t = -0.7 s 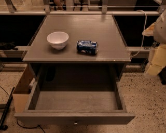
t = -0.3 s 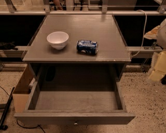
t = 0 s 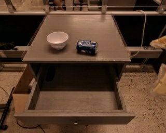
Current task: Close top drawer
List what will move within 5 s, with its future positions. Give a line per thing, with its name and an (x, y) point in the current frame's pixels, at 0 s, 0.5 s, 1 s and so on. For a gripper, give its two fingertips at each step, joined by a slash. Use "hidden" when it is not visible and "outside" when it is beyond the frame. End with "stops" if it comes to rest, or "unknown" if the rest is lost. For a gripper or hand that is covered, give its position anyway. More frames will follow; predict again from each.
robot gripper with yellow fingers: (150, 44)/(152, 94) (147, 66)/(146, 111) (136, 90)/(136, 116) (123, 109)/(123, 117) (119, 115)/(118, 118) (117, 118)/(117, 121) (114, 123)/(114, 126) (110, 128)/(111, 131) (106, 130)/(106, 132) (101, 128)/(101, 131) (98, 121)/(98, 123)

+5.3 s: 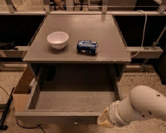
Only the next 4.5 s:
grey wooden drawer: (76, 94) (76, 94) (76, 89) (77, 81) (77, 77) (77, 75) (77, 74) (77, 73) stops
robot gripper with yellow fingers: (98, 120)/(98, 122) (98, 120)/(98, 122) (99, 111)/(97, 124) (101, 98)/(97, 127) (99, 93)/(95, 114) (95, 91)/(94, 96) (95, 88)/(94, 91) (96, 87)/(94, 90) (96, 87)/(95, 90) (96, 85)/(93, 97)

